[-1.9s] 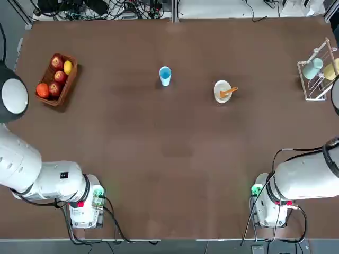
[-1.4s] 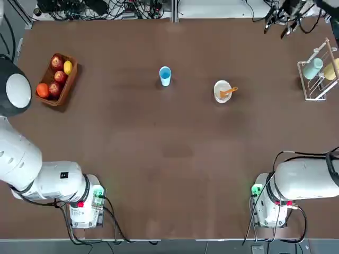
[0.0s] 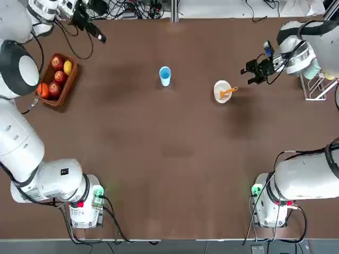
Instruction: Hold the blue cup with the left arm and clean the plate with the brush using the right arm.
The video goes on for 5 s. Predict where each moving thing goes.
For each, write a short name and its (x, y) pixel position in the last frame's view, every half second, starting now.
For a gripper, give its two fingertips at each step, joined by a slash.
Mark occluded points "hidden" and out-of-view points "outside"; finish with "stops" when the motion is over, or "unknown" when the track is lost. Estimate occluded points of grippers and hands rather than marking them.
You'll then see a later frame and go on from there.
left gripper: (104, 43)/(106, 38) (118, 57)/(121, 48) (132, 69)/(136, 56) (145, 77)/(148, 63) (154, 83)/(156, 68) (160, 84)/(161, 69) (163, 85)/(164, 69) (165, 85)/(165, 69) (166, 84)/(167, 69) (168, 84)/(168, 69) (168, 83)/(169, 72)
right gripper: (241, 72)/(248, 83) (237, 80)/(243, 90) (234, 87)/(238, 96) (233, 84)/(236, 94) (232, 84)/(235, 93) (231, 86)/(233, 93) stops

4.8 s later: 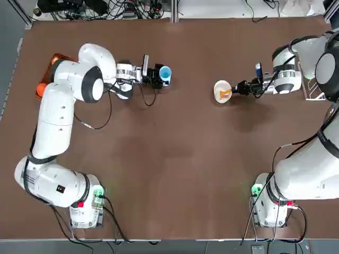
orange brush: (227, 92) (227, 92) (227, 92) (227, 91) (227, 87) (226, 84) (222, 80) (214, 74) (207, 72) (203, 74) (207, 72)
right gripper: (231, 87)/(232, 93) (231, 88)/(232, 92) (231, 88)/(232, 92) (231, 88)/(232, 91) (231, 84)/(232, 87) (231, 81)/(232, 84) (227, 76)/(228, 79) (220, 69)/(221, 72) (213, 67)/(214, 70) (207, 69)/(209, 71) (211, 65)/(214, 66)

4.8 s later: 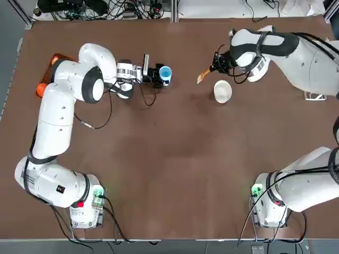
orange brush: (204, 74) (211, 68) (202, 66) (188, 70) (176, 69) (169, 67) (168, 64) (168, 62) (168, 62) (167, 65) (166, 67)
right gripper: (209, 69)/(211, 71) (215, 59)/(218, 60) (205, 58)/(208, 59) (191, 61)/(193, 62) (179, 61)/(181, 63) (170, 61)/(173, 62) (169, 57)/(171, 59) (169, 53)/(171, 54) (169, 53)/(172, 54) (167, 58)/(170, 59) (166, 61)/(169, 62)

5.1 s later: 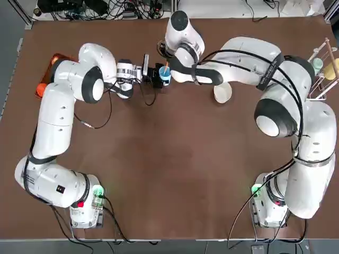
right gripper: (166, 61)/(169, 62) (167, 63)/(170, 64) (167, 66)/(170, 67) (166, 68)/(168, 69) (165, 69)/(168, 70) (167, 66)/(170, 67) (168, 64)/(171, 65) (167, 67)/(169, 68) (164, 69)/(167, 70) stops

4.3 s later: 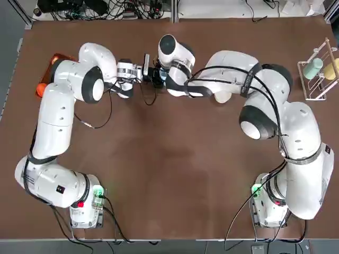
orange brush: hidden hidden hidden hidden hidden hidden (172, 65) (183, 55) (192, 50) (203, 46) (212, 46)
left gripper: (168, 82)/(169, 71) (168, 82)/(169, 71) (168, 82)/(169, 71) (168, 82)/(169, 71) (169, 82)/(169, 71) (169, 81)/(169, 71) (169, 81)/(169, 71) (169, 80)/(169, 66) (169, 79)/(169, 63) (169, 76)/(169, 60) (166, 71)/(167, 55)
right gripper: (164, 70)/(166, 71) (164, 70)/(167, 71) (165, 69)/(167, 70) (165, 69)/(168, 70) (167, 66)/(169, 67) (168, 63)/(171, 64) (172, 57)/(175, 58) (183, 46)/(186, 47) (194, 39)/(196, 40) (204, 34)/(207, 35) (214, 34)/(217, 35)

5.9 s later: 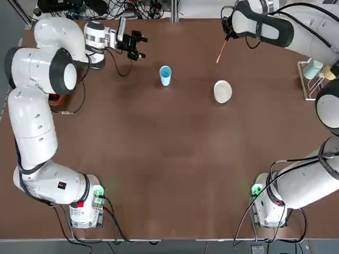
orange brush: (222, 51) (225, 55) (226, 59) (226, 63) (227, 66) (227, 67) (226, 68) (226, 70) (225, 74) (226, 79) (227, 83)
left gripper: (145, 56)/(148, 40) (130, 50)/(133, 38) (121, 43)/(123, 36) (110, 43)/(111, 39) (99, 41)/(100, 37) (93, 36)/(95, 32) (92, 29)/(94, 25) outside outside outside outside
right gripper: (225, 40)/(227, 41) (229, 45)/(231, 46) (229, 50)/(232, 51) (230, 55)/(233, 56) (232, 58)/(234, 60) (232, 60)/(234, 62) (231, 62)/(233, 64) (231, 63)/(233, 65) (231, 67)/(233, 69) (231, 71)/(233, 73) (231, 75)/(233, 77)

